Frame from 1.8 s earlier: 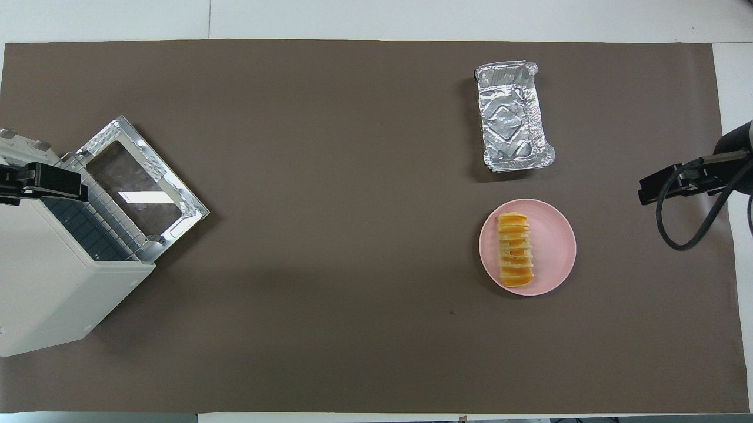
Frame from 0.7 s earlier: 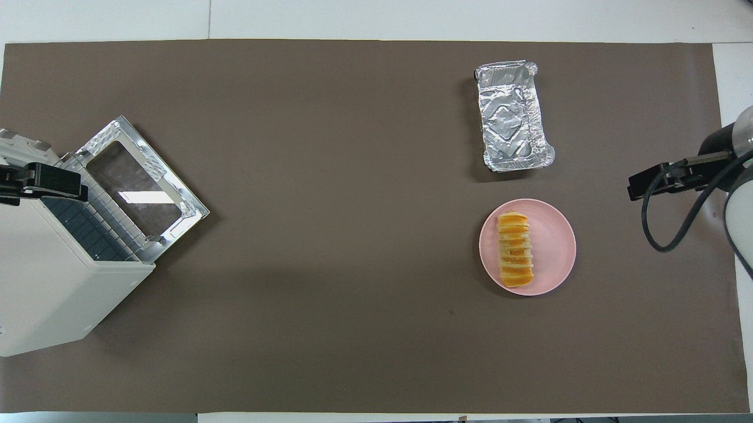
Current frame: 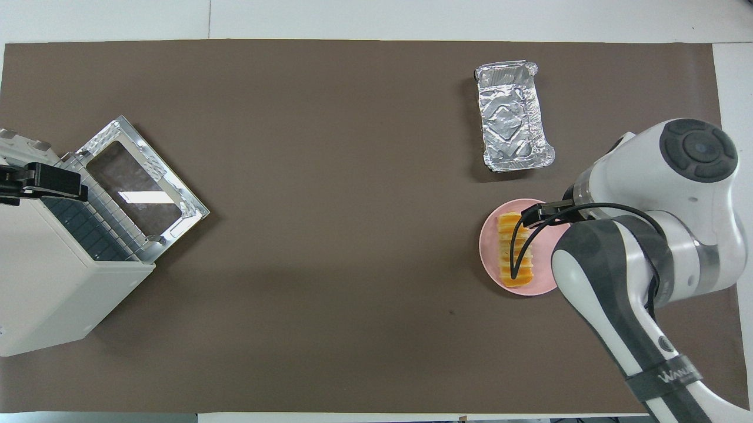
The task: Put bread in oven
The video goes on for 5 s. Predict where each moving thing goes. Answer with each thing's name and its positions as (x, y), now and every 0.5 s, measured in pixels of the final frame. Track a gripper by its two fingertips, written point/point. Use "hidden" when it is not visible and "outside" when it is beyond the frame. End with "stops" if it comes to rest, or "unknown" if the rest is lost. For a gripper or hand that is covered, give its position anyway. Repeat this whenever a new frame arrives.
golden ridged bread loaf: (514, 249) (514, 249) (514, 249) (514, 249) (519, 244) (530, 205) (532, 159) (525, 119) (517, 116) (508, 113) (508, 113)
robot's right gripper: (580, 218)/(532, 223) (553, 227)/(510, 232) (542, 231)/(500, 237) (532, 233)/(499, 238) (523, 233)/(512, 234) (538, 194)/(532, 194) (547, 146)/(541, 147) (527, 108)/(521, 108) (522, 94)/(517, 95) (509, 101)/(504, 102) (518, 99)/(499, 104)

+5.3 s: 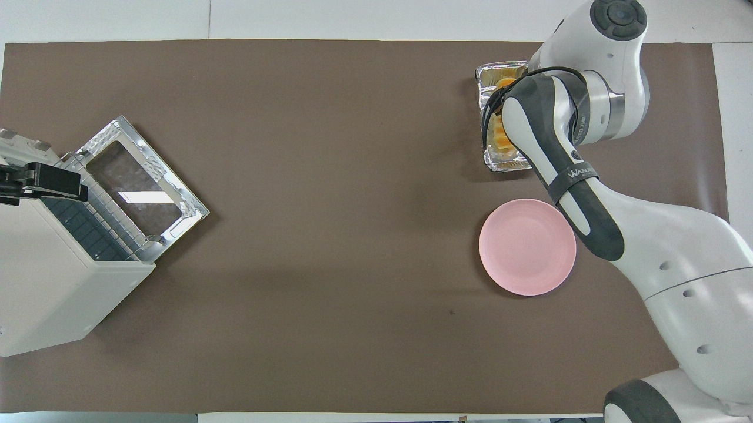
golden ridged bread loaf: (508, 113) (508, 113) (508, 113) (509, 114) (509, 117) (503, 123) (473, 138) (418, 158) (355, 187) (340, 196) (344, 199)
aluminium foil tray: (513, 116) (513, 116) (513, 116) (513, 117) (514, 119) (506, 125) (473, 139) (417, 160) (352, 191) (335, 200) (339, 203)
robot's right gripper: (534, 101)/(498, 110) (557, 94)/(516, 106) (558, 100)/(519, 114) (546, 108)/(529, 114) (537, 113)/(536, 113) (543, 117)/(542, 117) (481, 134)/(481, 134) (378, 177)/(378, 177) (361, 195)/(361, 195) (365, 198)/(365, 198) (377, 199)/(352, 201)

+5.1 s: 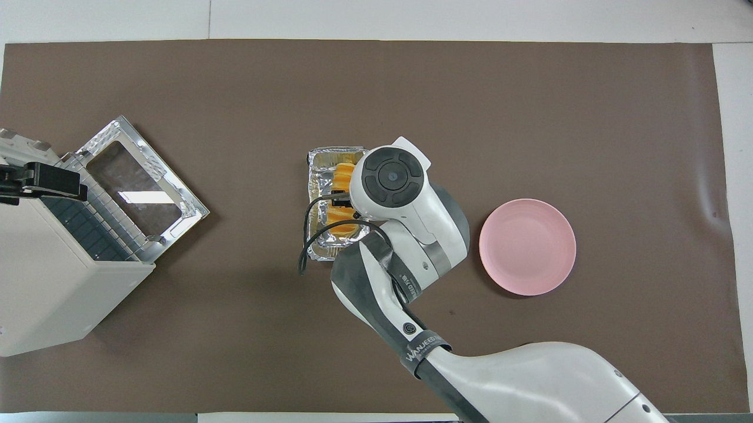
golden ridged bread loaf: (345, 200) (345, 200) (345, 200) (345, 200) (345, 200) (345, 200) (345, 200) (346, 200) (296, 175) (191, 156) (124, 164)
aluminium foil tray: (340, 203) (340, 203) (340, 203) (340, 203) (340, 203) (340, 203) (340, 203) (342, 203) (294, 178) (188, 159) (121, 167)
robot's left gripper: (79, 192)/(14, 196) (172, 190)/(109, 192) (317, 185)/(266, 187) (407, 198)/(362, 200) (402, 208)/(359, 210) (398, 213)/(356, 213) (399, 213)/(362, 213) (379, 213)/(371, 213) (330, 190)/(329, 190) (220, 146)/(219, 146) (134, 154)/(133, 154)
robot's right gripper: (388, 199)/(352, 201) (480, 159)/(432, 162) (578, 140)/(527, 149) (663, 164)/(607, 175) (722, 194)/(659, 204) stops

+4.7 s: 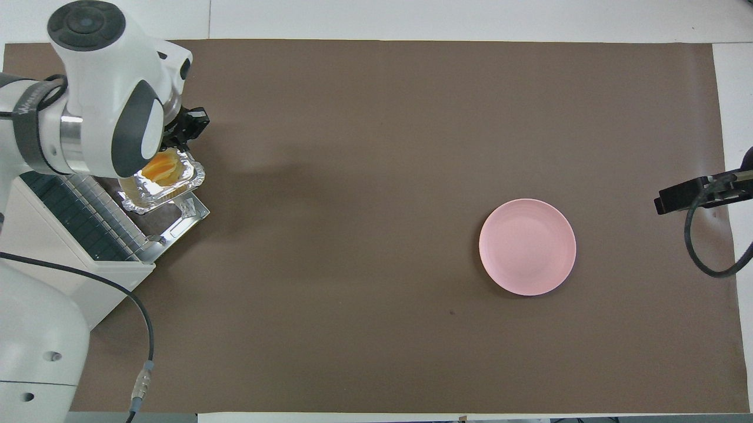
golden ridged bread loaf: (146, 154) (112, 169) (98, 176) (94, 180) (89, 184) (89, 187) (89, 190) (89, 193) (82, 200) (78, 204) (76, 209)
aluminium foil tray: (142, 157) (110, 172) (96, 180) (91, 184) (87, 189) (87, 191) (87, 194) (88, 196) (80, 202) (75, 204) (73, 209)
robot's left gripper: (178, 145)/(178, 145) (135, 160)/(134, 161) (138, 170)/(137, 171) (133, 172)/(133, 173) (118, 176)/(118, 177) (100, 183)/(99, 184) (111, 181)/(110, 181) (123, 182)/(122, 182) (112, 193)/(111, 193) (105, 194)/(104, 195) (102, 200)/(101, 200)

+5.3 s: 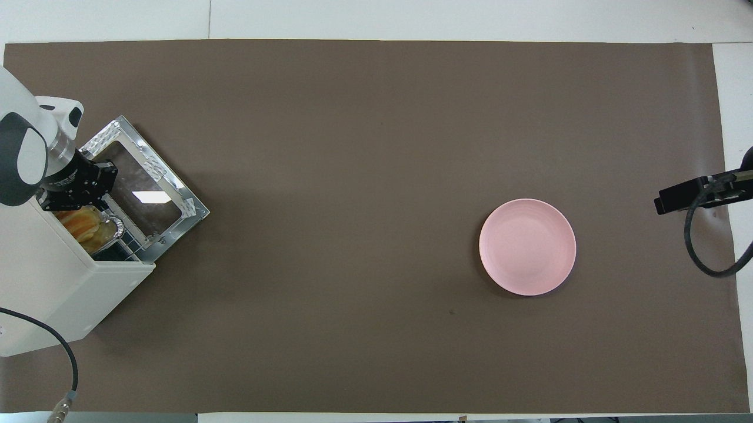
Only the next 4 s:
robot's left gripper: (101, 204)/(100, 204) (104, 203)/(96, 207) (120, 184)/(76, 207) (108, 176)/(59, 202) (109, 149)/(58, 177) (58, 153)/outside (43, 159)/outside (52, 162)/outside (73, 171)/(8, 178)

